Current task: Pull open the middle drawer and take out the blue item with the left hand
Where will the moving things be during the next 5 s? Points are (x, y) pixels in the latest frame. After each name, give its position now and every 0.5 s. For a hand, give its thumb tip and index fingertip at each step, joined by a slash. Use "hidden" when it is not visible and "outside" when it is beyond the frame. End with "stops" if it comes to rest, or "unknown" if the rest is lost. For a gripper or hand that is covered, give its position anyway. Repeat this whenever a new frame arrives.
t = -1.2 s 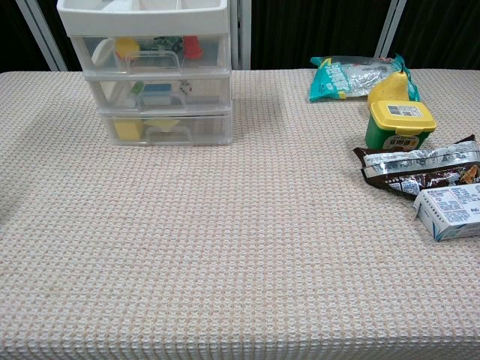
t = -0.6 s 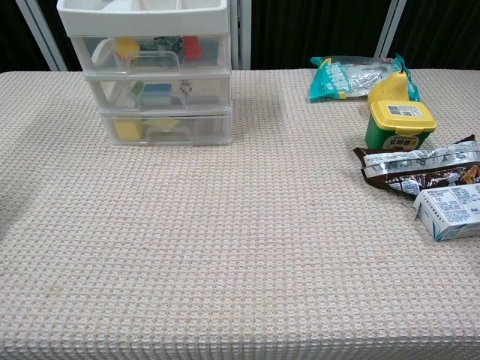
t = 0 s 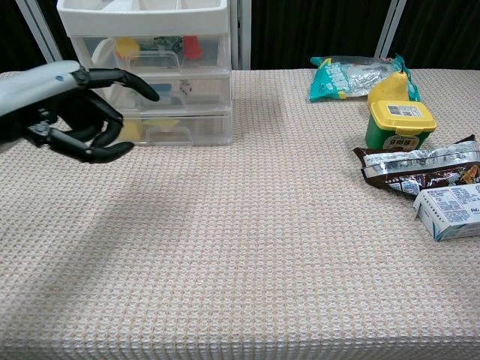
clear plastic middle drawer: (161, 92) (161, 92) (161, 92) (161, 92) (161, 92) (160, 94) (158, 98) (157, 100) (157, 101) (156, 107) (153, 116)
blue and white block: (157, 94) (157, 94) (157, 94) (157, 94) (158, 94) (157, 97) (154, 103) (153, 105) (153, 107) (151, 116) (148, 130)
green and white tube: (134, 94) (134, 94) (134, 94) (135, 94) (136, 94) (136, 97) (133, 103) (131, 106) (131, 107) (128, 116) (125, 128)
left robot hand: (133, 146)/(157, 99) (191, 148)/(203, 120) (175, 131)/(179, 107) (174, 122)/(177, 102) (178, 117)/(183, 102) (174, 118)/(182, 106) (165, 134)/(175, 116) (146, 136)/(160, 107) (128, 112)/(148, 81) (130, 126)/(150, 111) (124, 145)/(147, 129)

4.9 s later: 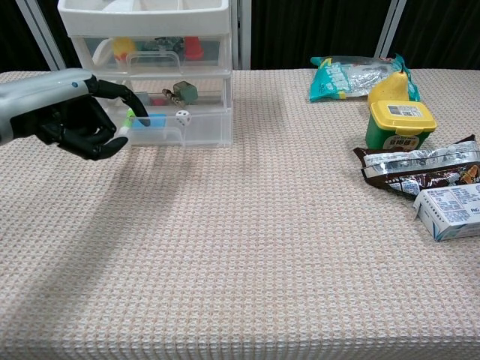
blue and white block: (149, 127) (148, 136) (149, 137) (149, 137) (149, 137) (149, 137) (149, 139) (141, 140) (136, 128) (138, 108) (147, 182)
green and white tube: (126, 124) (125, 132) (125, 133) (125, 133) (125, 133) (122, 133) (103, 133) (99, 134) stops
left robot hand: (126, 139)/(148, 124) (115, 144)/(144, 106) (112, 127)/(152, 83) (116, 114)/(168, 81) (122, 129)/(181, 104) (122, 137)/(180, 119) (118, 143)/(171, 125) (116, 146)/(163, 129) (118, 134)/(156, 119) (118, 117)/(158, 95) (123, 189)/(172, 166)

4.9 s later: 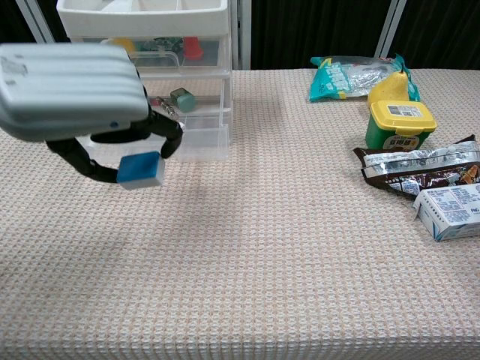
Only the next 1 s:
blue and white block: (141, 170) (169, 229) (169, 229)
left robot hand: (119, 177)/(163, 156) (141, 238)/(205, 209) (18, 106)/(49, 34)

